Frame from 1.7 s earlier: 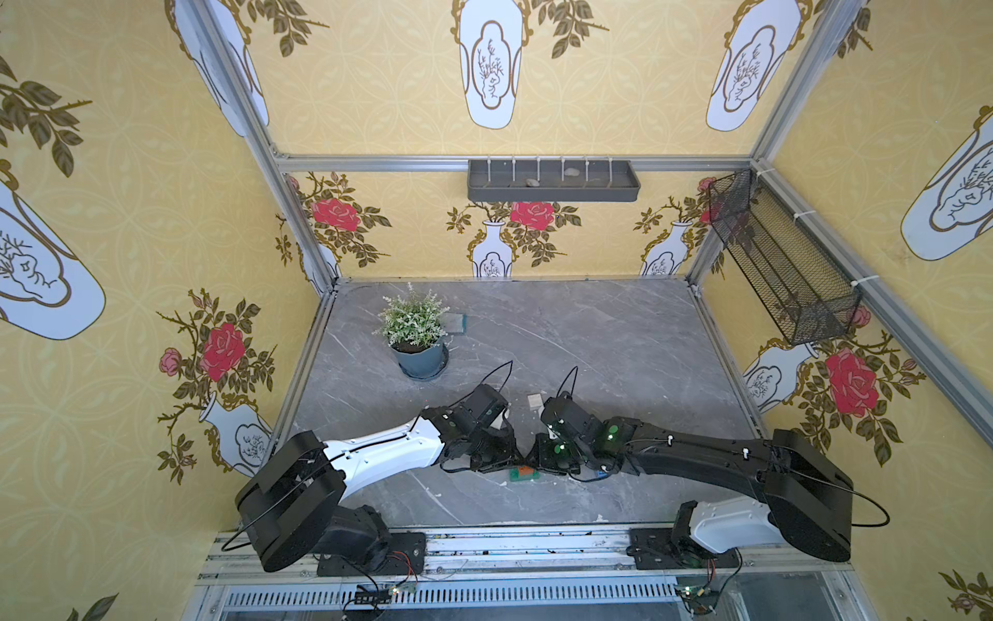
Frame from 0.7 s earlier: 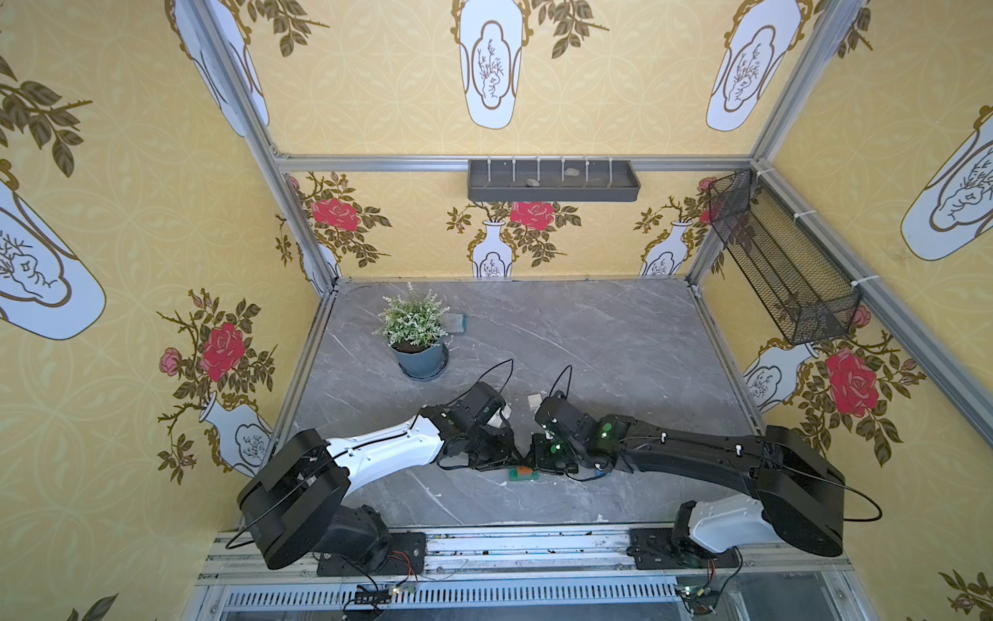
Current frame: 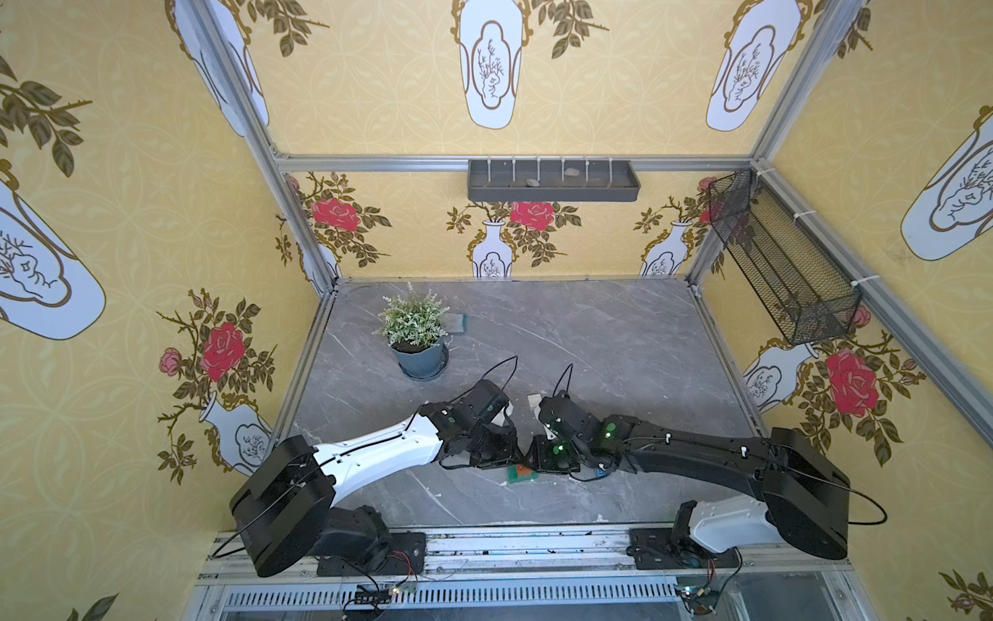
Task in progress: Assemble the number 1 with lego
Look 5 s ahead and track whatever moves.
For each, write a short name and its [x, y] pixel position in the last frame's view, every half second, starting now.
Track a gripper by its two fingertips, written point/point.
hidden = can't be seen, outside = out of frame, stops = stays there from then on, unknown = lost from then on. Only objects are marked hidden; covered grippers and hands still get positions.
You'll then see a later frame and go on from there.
robot's left gripper: [518, 461]/[524, 461] [503, 444]/[511, 442] [480, 423]/[501, 420] [489, 412]/[510, 417] [487, 407]/[507, 414] [489, 416]/[503, 422] [490, 413]/[499, 418] [504, 392]/[511, 402] [527, 433]/[528, 447] [531, 451]/[532, 464] [527, 452]/[529, 465]
robot's right gripper: [524, 463]/[533, 464] [531, 449]/[544, 449] [561, 418]/[575, 420] [563, 416]/[577, 418] [562, 418]/[576, 421] [560, 418]/[574, 421] [561, 418]/[575, 420] [570, 417]/[583, 421] [583, 415]/[597, 420] [598, 411]/[612, 417] [600, 409]/[613, 415]

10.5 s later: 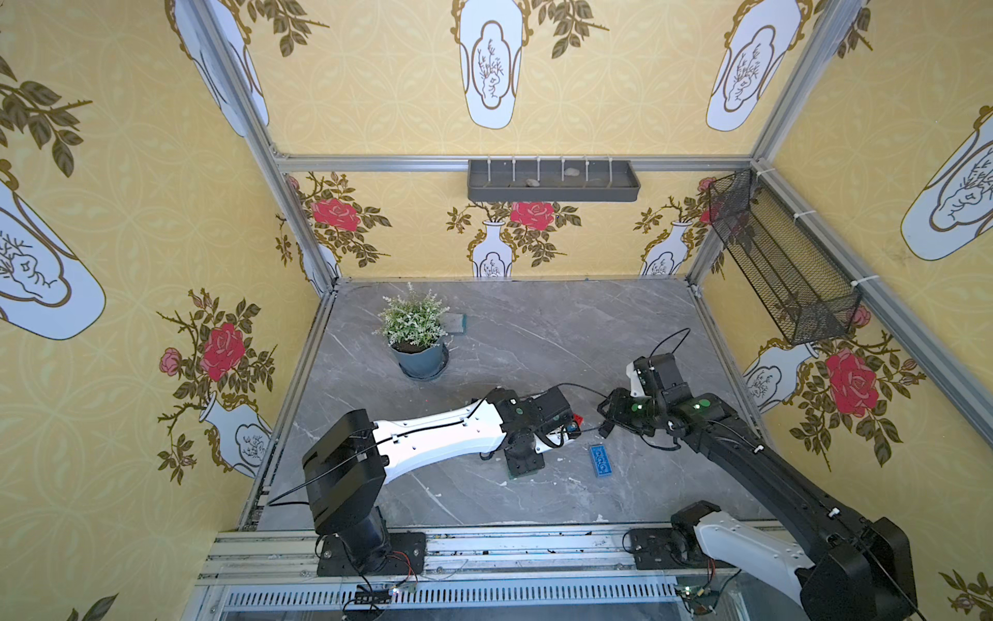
robot's left gripper: [524, 450]/[528, 463] [525, 447]/[529, 460] [525, 451]/[528, 464] [525, 451]/[529, 465] [524, 453]/[528, 466] [524, 452]/[528, 465] [519, 452]/[524, 470] [518, 444]/[525, 471] [508, 421]/[524, 445] [478, 440]/[508, 442] [490, 465]/[515, 454]
robot's right gripper: [599, 408]/[612, 415] [599, 408]/[612, 414] [599, 408]/[612, 414] [599, 408]/[612, 414] [599, 408]/[612, 414] [599, 407]/[612, 413] [596, 408]/[610, 415] [596, 408]/[610, 415] [577, 410]/[593, 414] [541, 434]/[559, 435] [529, 449]/[545, 451]

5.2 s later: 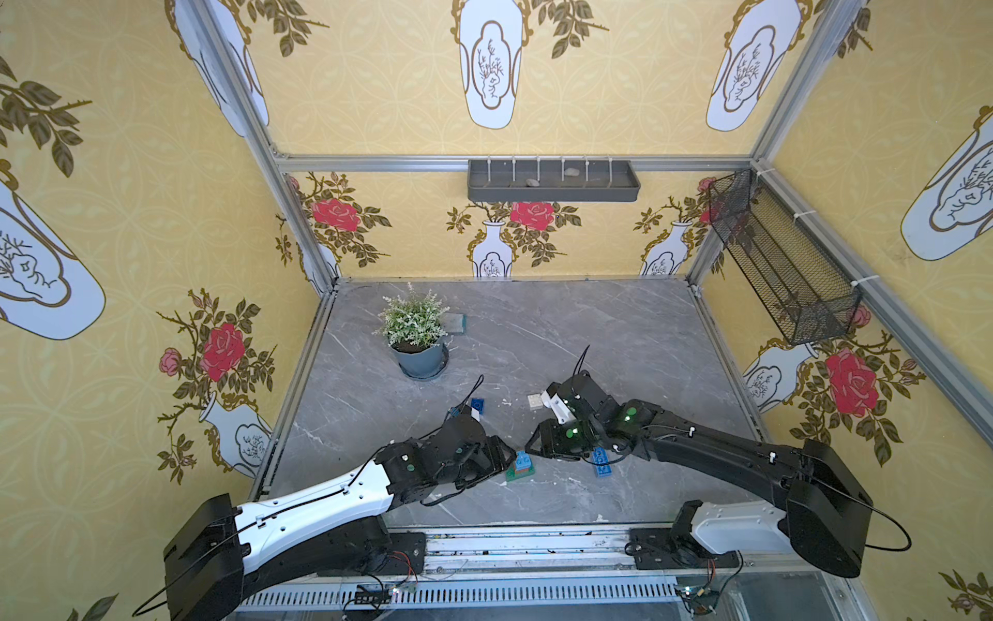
robot's left gripper: [494, 465]/[515, 455] [499, 465]/[517, 455] [501, 465]/[517, 456] [502, 463]/[515, 455] [508, 462]/[518, 457] [511, 462]/[517, 458] [515, 462]/[517, 460] [514, 463]/[516, 462] [511, 437]/[519, 435] [460, 421]/[472, 414] [445, 415]/[453, 407]
robot's right gripper: [526, 450]/[541, 452] [524, 456]/[537, 457] [523, 456]/[536, 457] [522, 455]/[534, 456] [522, 457]/[533, 458] [520, 459]/[530, 460] [521, 460]/[529, 460] [522, 462]/[530, 462] [518, 443]/[530, 442] [529, 456]/[542, 436] [526, 474]/[523, 444]

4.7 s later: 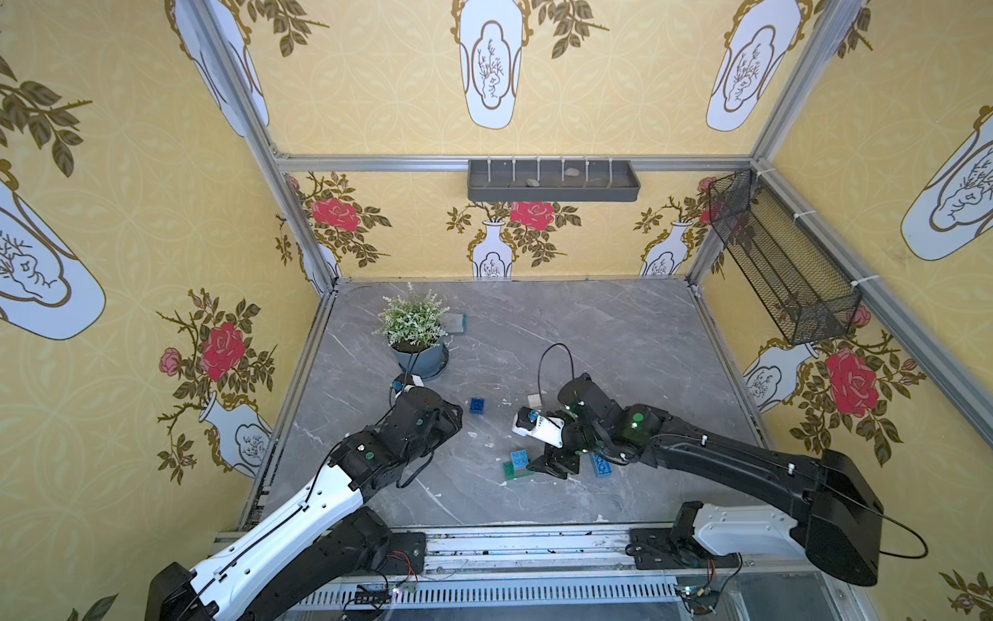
robot's left gripper: [450, 418]/[461, 409] [446, 414]/[454, 407] [449, 412]/[455, 406] [448, 411]/[454, 405] [447, 418]/[461, 406] [479, 444]/[500, 435] [499, 454]/[512, 449] [500, 454]/[510, 449] [504, 452]/[510, 449] [504, 451]/[507, 450] [495, 440]/[504, 437]
robot's right gripper: [528, 468]/[532, 437] [523, 474]/[519, 447] [518, 466]/[515, 452] [513, 461]/[510, 447] [510, 452]/[511, 423] [520, 424]/[535, 419] [514, 445]/[526, 443] [513, 449]/[522, 448] [513, 449]/[519, 449] [513, 451]/[518, 451] [503, 442]/[519, 441]

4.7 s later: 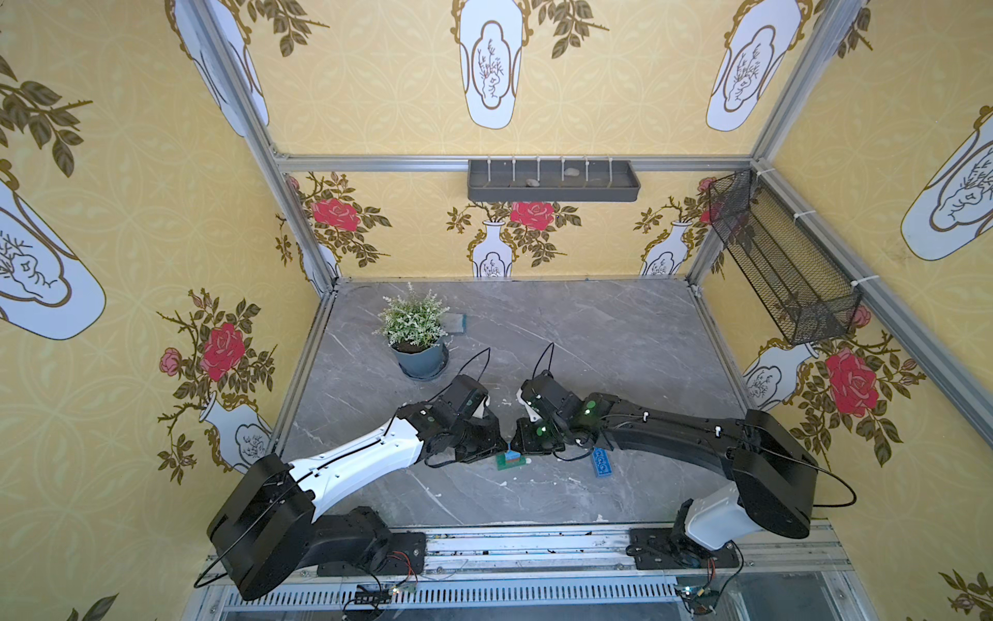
dark blue square lego brick: hidden hidden hidden [477, 405] [478, 404] hidden [511, 397] [513, 399] [517, 402] [520, 402] [523, 394]
robot's left gripper: [504, 452]/[506, 451] [491, 419]/[504, 415] [461, 407]/[493, 405] [469, 403]/[492, 403] [476, 407]/[488, 407] [482, 388]/[493, 388] [506, 391]/[513, 389] [517, 401]/[522, 399] [520, 405]/[523, 402] [521, 404]/[524, 400] [525, 396]/[526, 391]
robot's right gripper: [513, 451]/[518, 451] [502, 423]/[521, 423] [539, 401]/[559, 403] [543, 397]/[563, 400] [549, 398]/[569, 401] [550, 391]/[569, 390] [531, 400]/[542, 377] [520, 414]/[526, 385] [524, 415]/[530, 385] [517, 413]/[522, 387] [516, 407]/[521, 383]

